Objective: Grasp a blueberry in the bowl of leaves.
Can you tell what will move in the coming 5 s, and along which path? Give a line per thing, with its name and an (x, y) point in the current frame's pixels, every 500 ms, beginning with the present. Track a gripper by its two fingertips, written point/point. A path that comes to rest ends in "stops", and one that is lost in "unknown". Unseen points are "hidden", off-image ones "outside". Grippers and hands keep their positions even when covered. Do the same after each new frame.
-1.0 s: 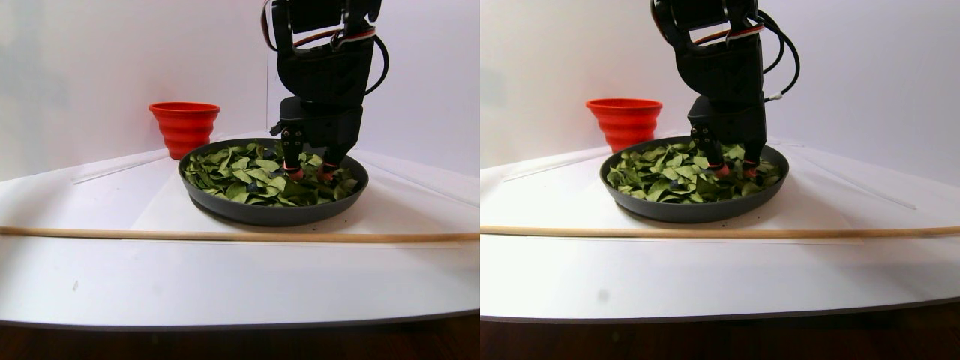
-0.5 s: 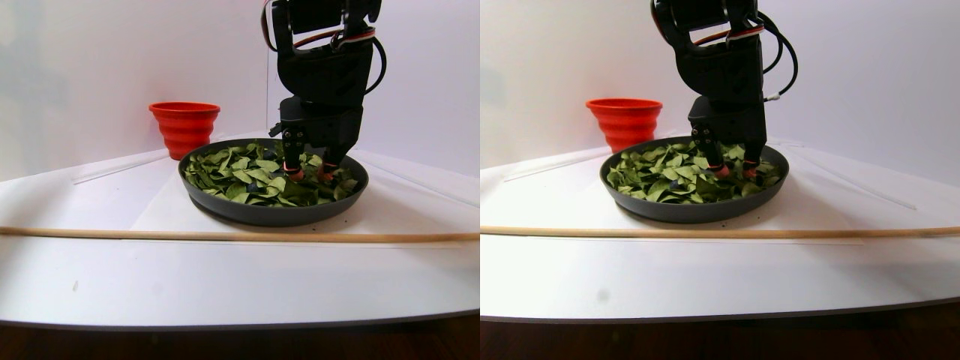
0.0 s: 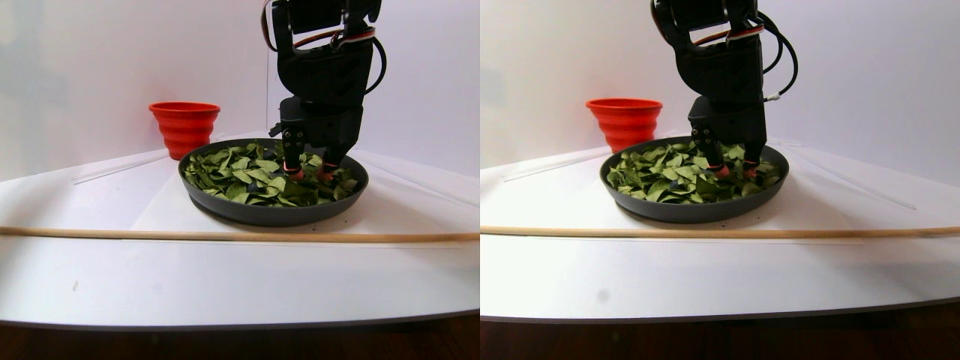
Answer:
black gripper with red fingertips: (295, 178)/(326, 180) (295, 177)/(326, 178) (293, 168)/(323, 168) (290, 159)/(320, 158) (286, 150)/(316, 148) (286, 156)/(316, 154) (284, 156)/(314, 155) (283, 163)/(313, 161) stops

